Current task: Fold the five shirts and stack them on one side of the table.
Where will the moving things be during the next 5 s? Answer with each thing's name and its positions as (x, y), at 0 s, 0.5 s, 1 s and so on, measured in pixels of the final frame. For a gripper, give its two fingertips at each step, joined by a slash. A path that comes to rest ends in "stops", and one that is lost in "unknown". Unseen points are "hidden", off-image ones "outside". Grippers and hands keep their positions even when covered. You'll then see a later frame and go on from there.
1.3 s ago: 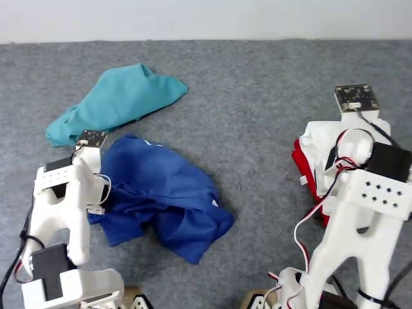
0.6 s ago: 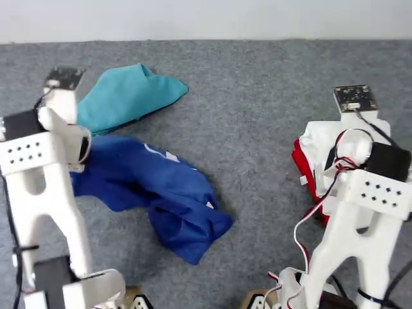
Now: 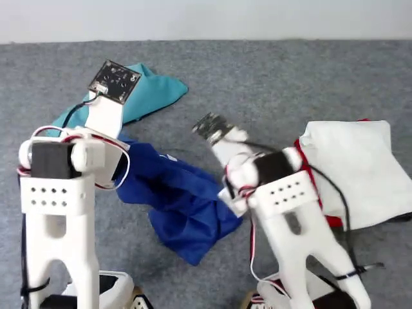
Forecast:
blue T-shirt: (171, 196) (172, 197) (172, 198) (173, 200) (182, 193) (181, 173) (181, 168) (144, 164) (144, 165) (149, 126) (148, 158)
left gripper: (116, 176)/(112, 174) (115, 179)/(111, 176) (115, 181)/(111, 179) (114, 183)/(110, 181) (114, 183)/(110, 181) (100, 135)/(97, 133) (55, 105)/(48, 102) (0, 120)/(0, 117) (0, 109)/(0, 106) (0, 56)/(0, 53) (0, 101)/(0, 98)
right gripper: (228, 206)/(245, 193) (228, 213)/(240, 204) (228, 221)/(236, 215) (228, 228)/(232, 225) (237, 176)/(241, 174) (251, 115)/(256, 111) (287, 113)/(294, 104) (324, 117)/(334, 109) (330, 107)/(341, 97) (345, 83)/(357, 71) (349, 102)/(361, 90)

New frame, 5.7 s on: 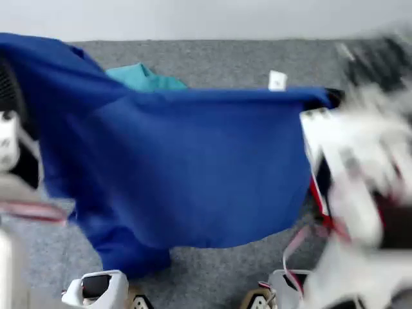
blue T-shirt: (156, 156) (197, 184) (196, 187) (196, 189) (196, 189) (196, 189) (196, 189) (195, 188) (195, 183) (195, 183) (176, 200)
left gripper: (0, 55)/(0, 50) (65, 53)/(46, 53) (125, 89)/(106, 79) (163, 130)/(144, 118) (171, 151)/(152, 140) (170, 158)/(156, 148) (172, 157)/(165, 152) (171, 142)/(167, 139) (150, 111)/(145, 109) (90, 114)/(84, 108) (24, 149)/(21, 140)
right gripper: (319, 97)/(327, 90) (281, 93)/(285, 91) (277, 122)/(281, 120) (275, 138)/(279, 135) (275, 140)/(279, 138) (275, 140)/(279, 138) (275, 140)/(279, 138) (274, 140)/(279, 138) (286, 122)/(292, 118) (324, 119)/(333, 112) (347, 135)/(358, 127)

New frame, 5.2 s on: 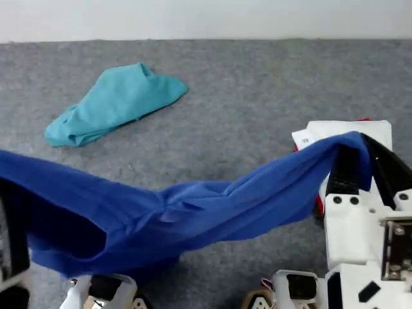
blue T-shirt: (164, 210) (166, 183) (165, 186) (164, 190) (164, 196) (164, 202) (161, 184) (170, 164) (177, 153) (179, 145) (180, 141)
left gripper: (0, 164)/(0, 156) (44, 105)/(35, 93) (24, 108)/(19, 96) (4, 110)/(3, 99) (0, 126)/(0, 116) (0, 145)/(0, 135) (0, 113)/(0, 103) (29, 79)/(22, 70) (53, 54)/(44, 46) (65, 37)/(58, 31) (85, 36)/(80, 32)
right gripper: (350, 142)/(360, 134) (323, 122)/(332, 119) (339, 116)/(349, 110) (355, 109)/(367, 100) (369, 121)/(381, 111) (382, 136)/(395, 126) (362, 119)/(372, 113) (344, 107)/(352, 103) (324, 93)/(331, 90) (301, 75)/(307, 73) (278, 61)/(283, 59)

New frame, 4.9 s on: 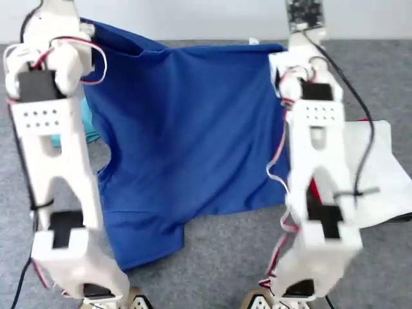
blue T-shirt: (180, 138) (178, 153) (177, 167) (176, 180) (178, 185) (180, 187) (181, 189) (181, 190) (181, 192) stops
left gripper: (82, 29)/(77, 25) (97, 62)/(92, 61) (100, 95)/(96, 93) (104, 127)/(99, 125) (109, 163)/(104, 161) (115, 200)/(110, 197) (117, 220)/(112, 218) (118, 236)/(114, 235) (92, 246)/(87, 245) (88, 246)/(84, 246) (101, 220)/(96, 219)
right gripper: (283, 55)/(288, 53) (259, 84)/(264, 82) (262, 113)/(266, 111) (264, 141)/(269, 139) (271, 167)/(275, 164) (278, 191)/(283, 189) (281, 191)/(291, 187) (283, 185)/(298, 179) (299, 155)/(317, 152) (264, 168)/(284, 161) (255, 174)/(275, 166)

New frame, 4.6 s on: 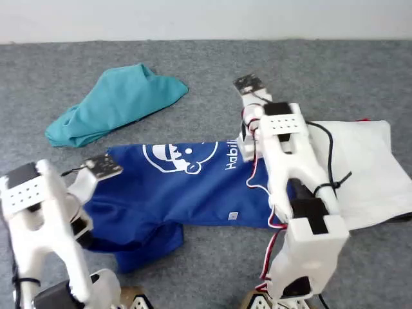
blue T-shirt: (180, 193) (182, 193) (183, 194) (183, 194) (181, 195) (179, 195) (179, 195) (179, 195) (179, 193) (179, 191) (186, 186)
left gripper: (89, 246)/(84, 245) (104, 214)/(99, 212) (113, 184)/(108, 181) (106, 169)/(94, 167) (125, 189)/(97, 187) (140, 205)/(100, 203) stops
right gripper: (254, 173)/(274, 165) (255, 174)/(275, 167) (256, 176)/(276, 168) (256, 176)/(276, 168) (257, 176)/(276, 168) (258, 171)/(276, 164) (261, 156)/(278, 150) (264, 164)/(276, 160) (264, 162)/(273, 159) (265, 160)/(270, 158) (276, 147)/(284, 145)

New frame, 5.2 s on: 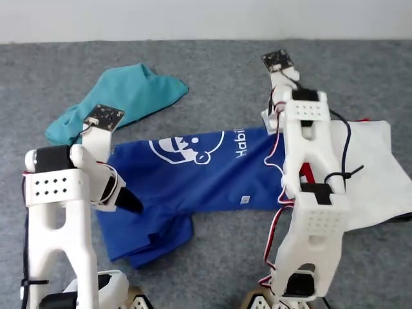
folded white shirt: (356, 174) (355, 184) (355, 189) (357, 185) (360, 179) stops
left gripper: (142, 210)/(102, 207) (143, 227)/(103, 221) (144, 238)/(103, 229) (144, 238)/(103, 229) (144, 238)/(103, 229) (144, 238)/(103, 229) (144, 238)/(103, 229) (144, 239)/(103, 229) (145, 241)/(103, 231) stops
right gripper: (281, 145)/(292, 143) (274, 172)/(293, 165) (270, 185)/(293, 176) (276, 177)/(300, 170) (288, 170)/(312, 165) (280, 168)/(304, 162) (265, 183)/(288, 174) (269, 198)/(288, 190) (272, 195)/(286, 190) (275, 192)/(284, 189) (277, 191)/(283, 189)

